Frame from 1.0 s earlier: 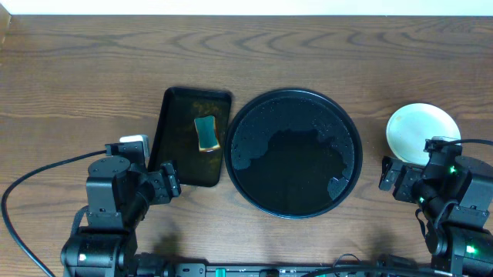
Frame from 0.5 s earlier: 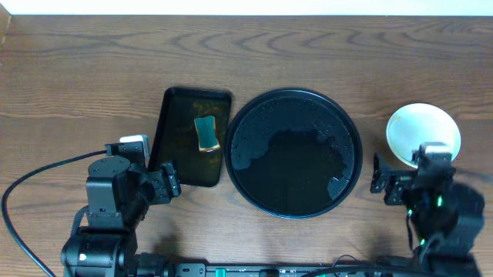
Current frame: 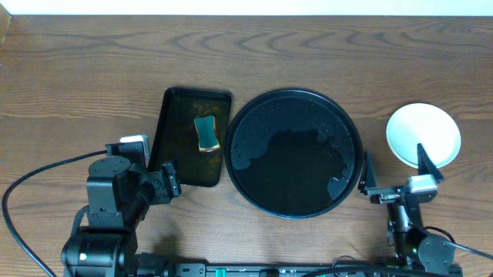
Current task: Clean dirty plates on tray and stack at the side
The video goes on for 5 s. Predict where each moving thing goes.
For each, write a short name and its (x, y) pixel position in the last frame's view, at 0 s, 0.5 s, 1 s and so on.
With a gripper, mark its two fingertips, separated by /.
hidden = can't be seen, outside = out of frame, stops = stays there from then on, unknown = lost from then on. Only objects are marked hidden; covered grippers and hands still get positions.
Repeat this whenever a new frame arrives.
robot's right gripper: (367, 151)/(416, 145) (352, 161)/(395, 154) stops

